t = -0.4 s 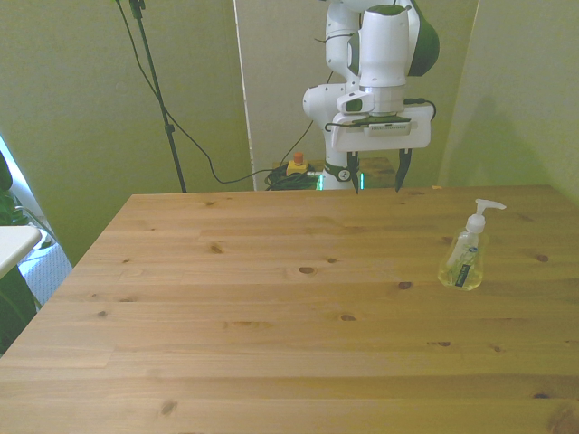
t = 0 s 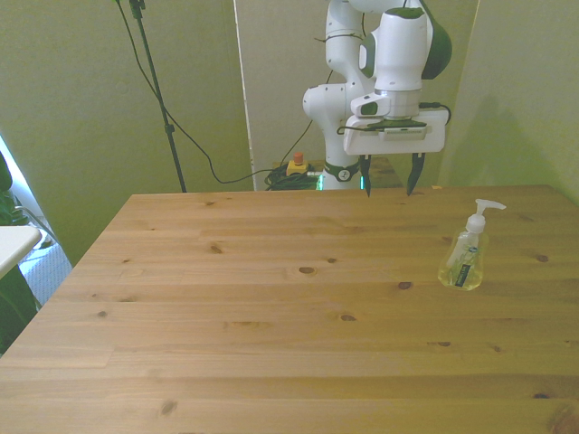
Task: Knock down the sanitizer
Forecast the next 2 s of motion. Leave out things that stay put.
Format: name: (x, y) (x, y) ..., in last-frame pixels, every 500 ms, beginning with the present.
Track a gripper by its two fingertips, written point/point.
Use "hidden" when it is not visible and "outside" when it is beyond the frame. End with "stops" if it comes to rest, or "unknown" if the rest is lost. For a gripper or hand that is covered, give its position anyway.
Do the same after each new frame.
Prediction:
gripper: (370, 191)/(406, 190) (405, 204)/(445, 205) (426, 225)/(464, 227) (439, 234)/(459, 235) (450, 248)/(454, 248)

